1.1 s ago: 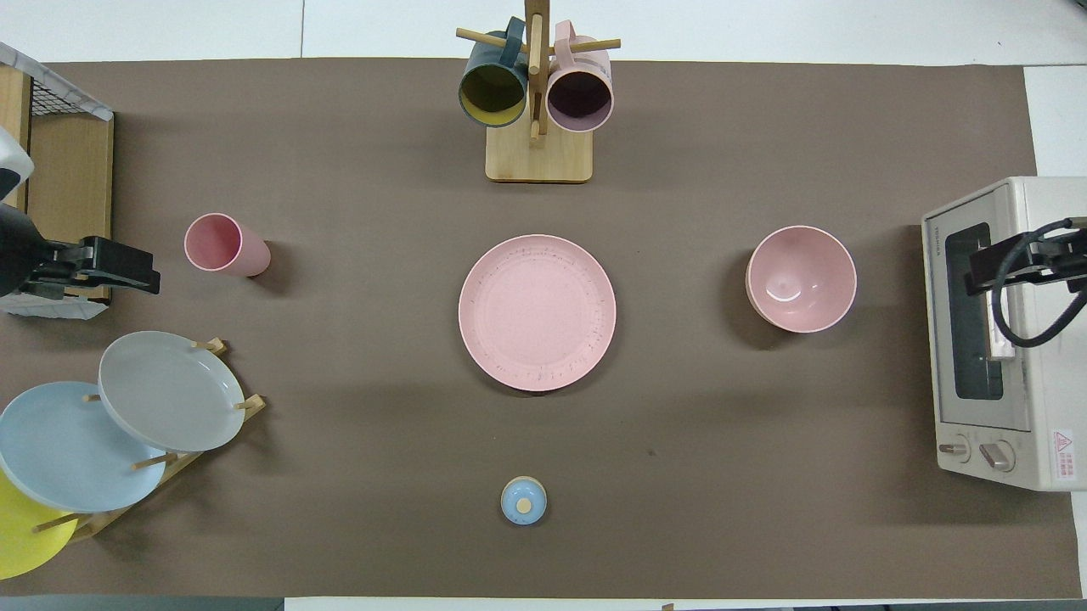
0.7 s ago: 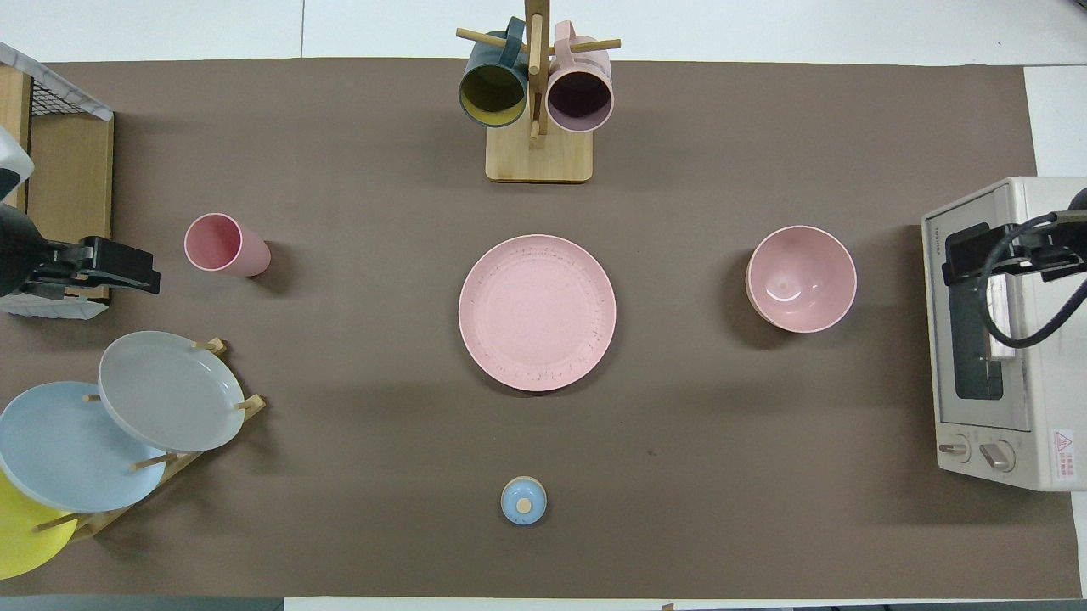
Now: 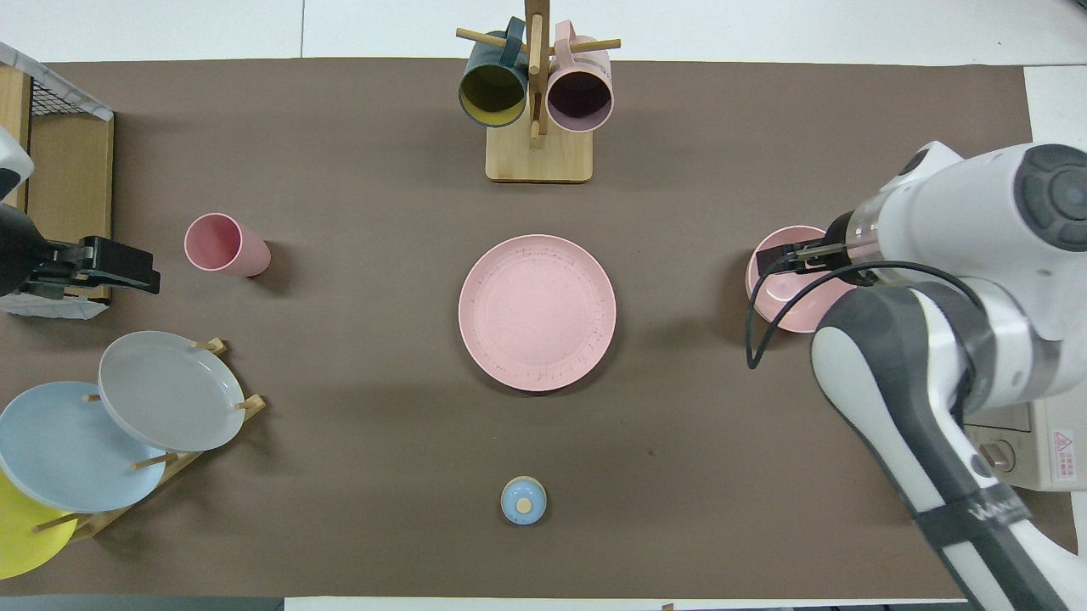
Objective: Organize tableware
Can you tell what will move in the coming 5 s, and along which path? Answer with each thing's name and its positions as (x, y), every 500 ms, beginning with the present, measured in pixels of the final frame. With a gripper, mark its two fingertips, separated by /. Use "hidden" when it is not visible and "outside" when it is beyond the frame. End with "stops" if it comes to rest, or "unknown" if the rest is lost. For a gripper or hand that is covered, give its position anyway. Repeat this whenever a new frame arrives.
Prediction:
pink bowl: (800, 278) (800, 278) (800, 278) hidden (552, 304) (543, 307) (536, 312) stops
pink cup: (226, 246) (226, 246) (226, 246) (226, 246) (226, 246) (226, 246) (226, 246) (227, 246) (219, 237) (274, 238) hidden
robot's left gripper: (149, 281)/(58, 287) (149, 281)/(59, 287) (150, 282)/(59, 287) (149, 281)/(58, 287) (180, 258)/(96, 264) (261, 228)/(193, 236) (270, 226)/(206, 237) (275, 237)/(224, 247) (246, 238)/(243, 238) (275, 216)/(272, 217) (472, 258)/(469, 260)
robot's right gripper: (836, 257)/(766, 265) (768, 276)/(707, 285) (753, 287)/(722, 294) (741, 288)/(738, 289) (565, 298)/(561, 299) (491, 305)/(488, 305) (489, 320)/(486, 321) (500, 317)/(481, 319) (642, 226)/(564, 230) (952, 237)/(853, 240) (989, 268)/(895, 273)

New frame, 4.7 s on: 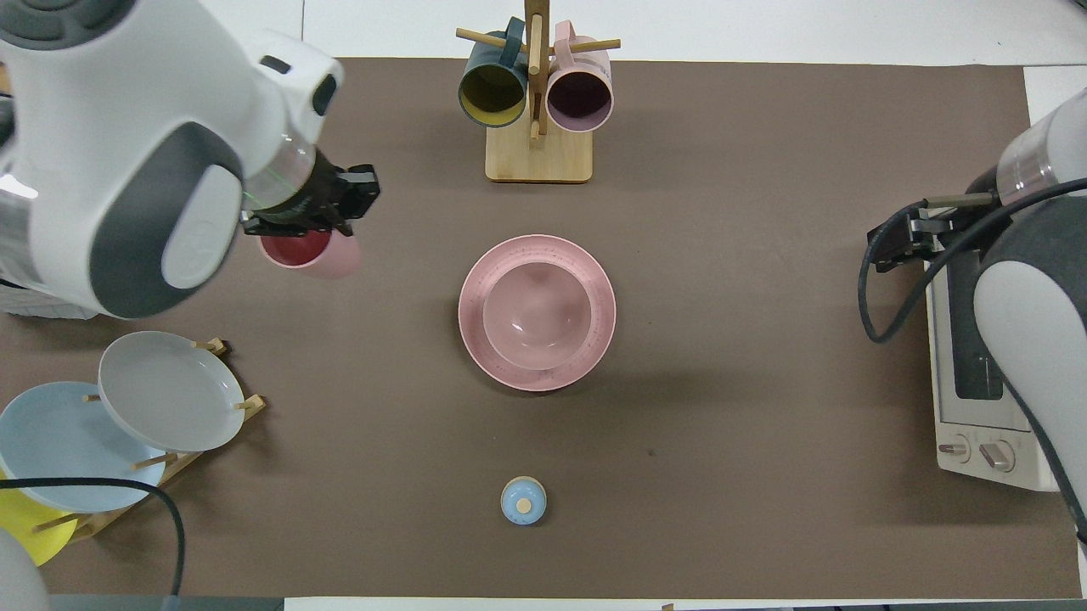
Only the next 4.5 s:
pink cup: (306, 241) hidden hidden hidden hidden hidden (537, 307) stops
robot's left gripper: (346, 226)/(342, 227) (507, 262)/(503, 263) (540, 265)/(537, 267) (547, 278)/(545, 279) (554, 281)/(544, 285) (560, 252)/(499, 283) (371, 224)/(287, 259) (153, 249)/(56, 266) (148, 280)/(53, 294) (163, 275)/(68, 287)
robot's right gripper: (980, 257)/(882, 261) (980, 273)/(887, 279) (992, 274)/(898, 279) (1012, 275)/(918, 278) (1015, 275)/(922, 278) (1036, 278)/(939, 280) (1077, 280)/(984, 271) (1064, 279)/(972, 271) (1060, 278)/(968, 272) (1052, 275)/(960, 274)

